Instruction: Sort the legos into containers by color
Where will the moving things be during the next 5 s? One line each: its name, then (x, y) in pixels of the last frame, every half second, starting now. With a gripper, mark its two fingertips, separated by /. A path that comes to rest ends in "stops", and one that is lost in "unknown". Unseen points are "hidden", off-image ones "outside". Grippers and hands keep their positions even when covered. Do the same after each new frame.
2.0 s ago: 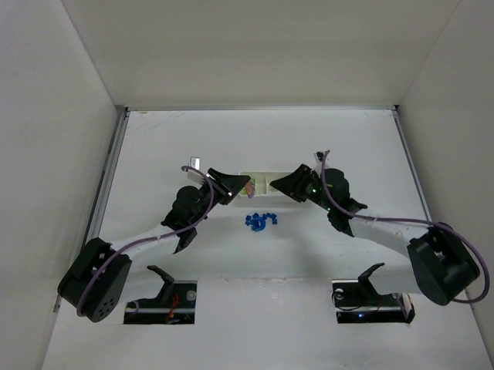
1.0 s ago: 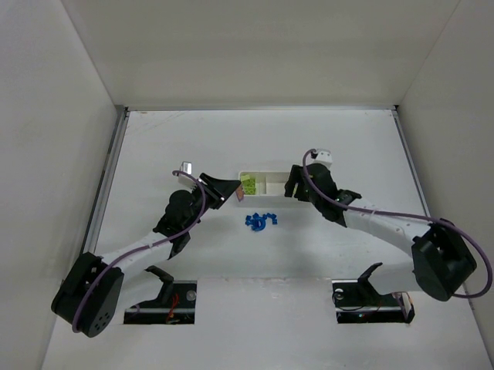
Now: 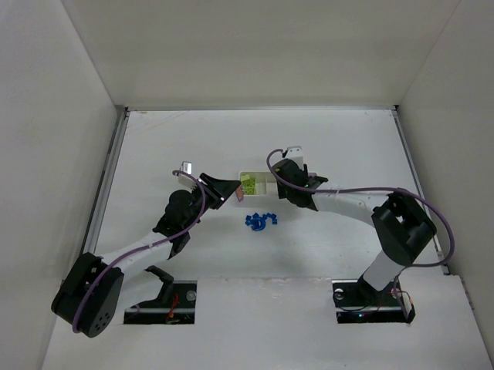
purple lego brick: (239, 193) (239, 193) (235, 189) (235, 189) (253, 189) (291, 186) (296, 187) stops
robot's left gripper: (235, 185)/(239, 181) (235, 185)/(239, 181) (231, 182)/(235, 178) (226, 180)/(229, 176) (248, 182)/(252, 179) (286, 176)/(293, 174) (298, 172)/(306, 172) (297, 172)/(308, 172) (259, 190)/(264, 190) (230, 212)/(237, 211) (220, 214)/(228, 212)
robot's right gripper: (286, 188)/(298, 186) (290, 183)/(298, 182) (283, 174)/(291, 173) (252, 183)/(263, 182) (290, 172)/(295, 172) (323, 183)/(330, 186) (328, 180)/(337, 186) (328, 181)/(337, 186) (290, 196)/(294, 196) (254, 217)/(263, 215) (251, 220)/(258, 218)

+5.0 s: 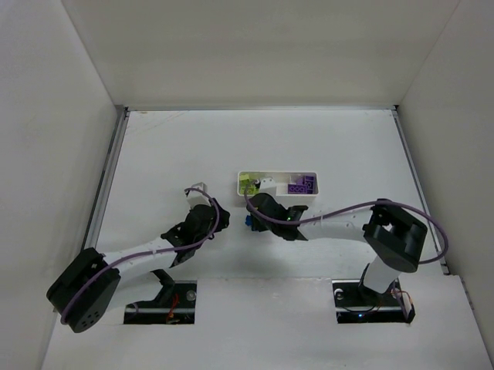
robot's left gripper: (220, 214)/(228, 212) (223, 213)/(231, 212) (235, 218)/(243, 218) (241, 218)/(249, 219) (245, 217)/(252, 218) (246, 215)/(250, 215) (234, 204)/(238, 204) (229, 195)/(233, 194) (262, 186)/(266, 186) (272, 183)/(281, 183) (245, 207)/(253, 208)
robot's right gripper: (252, 219)/(259, 218) (256, 221)/(260, 220) (265, 190)/(269, 190) (268, 180)/(280, 181) (270, 203)/(277, 202) (256, 234)/(267, 232) (251, 231)/(258, 230) (253, 227)/(254, 226) (280, 210)/(281, 210) (298, 199)/(299, 199) (283, 184)/(285, 184)

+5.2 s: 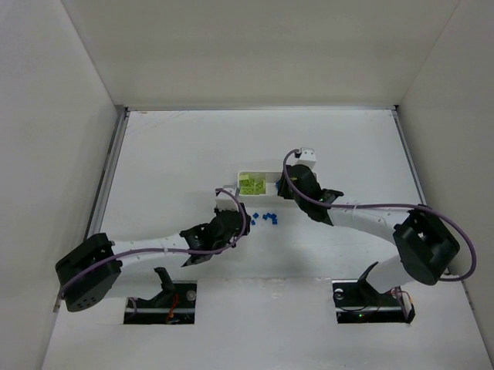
small blue lego brick: (275, 222) (275, 222) (275, 222) (275, 222) hidden hidden hidden hidden (280, 183) stops
robot's left gripper: (242, 216)/(249, 216) (242, 227)/(250, 228) (246, 222)/(252, 223) (248, 219)/(253, 220) (241, 218)/(245, 218) (250, 204)/(255, 204) (276, 185)/(281, 186) (258, 183)/(265, 184) (244, 218)/(251, 219) (250, 221)/(257, 222) (254, 217)/(258, 218)
robot's right gripper: (279, 182)/(286, 183) (279, 198)/(285, 198) (276, 221)/(284, 220) (274, 222)/(284, 221) (271, 220)/(278, 219) (278, 218)/(281, 218) (289, 203)/(293, 203) (283, 188)/(286, 188) (277, 181)/(286, 181) (275, 211)/(284, 210) (272, 223)/(282, 221)

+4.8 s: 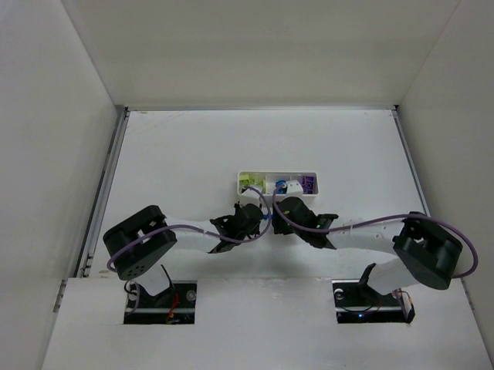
small blue lego brick: (265, 217) hidden hidden hidden hidden hidden hidden hidden hidden (282, 187) (282, 187)
robot's left gripper: (253, 217)/(258, 219) (248, 219)/(252, 220) (240, 213)/(244, 214) (242, 216)/(247, 216) (249, 216)/(255, 217) (254, 215)/(260, 216) (256, 214)/(259, 215) (252, 209)/(255, 209) (250, 200)/(253, 200) (257, 194)/(260, 194) (268, 185)/(275, 186)
robot's right gripper: (272, 222)/(282, 220) (266, 218)/(275, 216) (260, 215)/(266, 213) (263, 216)/(265, 216) (276, 186)/(278, 186) (277, 185)/(285, 184) (278, 210)/(286, 209) (269, 219)/(279, 216) (270, 215)/(275, 214) (276, 213)/(280, 212) (288, 204)/(292, 204)

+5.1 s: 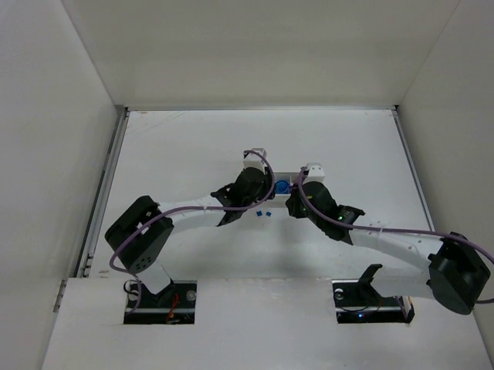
small blue lego brick: (259, 214) (259, 214) hidden hidden hidden hidden hidden hidden hidden (278, 187) (278, 187)
small blue lego brick: (269, 214) (269, 214) (269, 214) hidden (269, 214) hidden hidden hidden hidden hidden (271, 183)
robot's left gripper: (267, 184)/(275, 185) (247, 207)/(255, 208) (250, 216)/(258, 217) (257, 213)/(264, 213) (254, 212)/(258, 213) (246, 205)/(251, 205) (242, 205)/(246, 205) (248, 202)/(252, 202) (266, 183)/(273, 183) (233, 181)/(251, 179) (193, 200)/(217, 192)
robot's right gripper: (287, 202)/(292, 201) (278, 185)/(286, 184) (275, 204)/(283, 203) (281, 217)/(289, 217) (276, 219)/(285, 218) (267, 216)/(275, 213) (268, 213)/(270, 212) (272, 211)/(274, 210) (285, 206)/(287, 205) (283, 189)/(286, 188) (283, 178)/(293, 178)

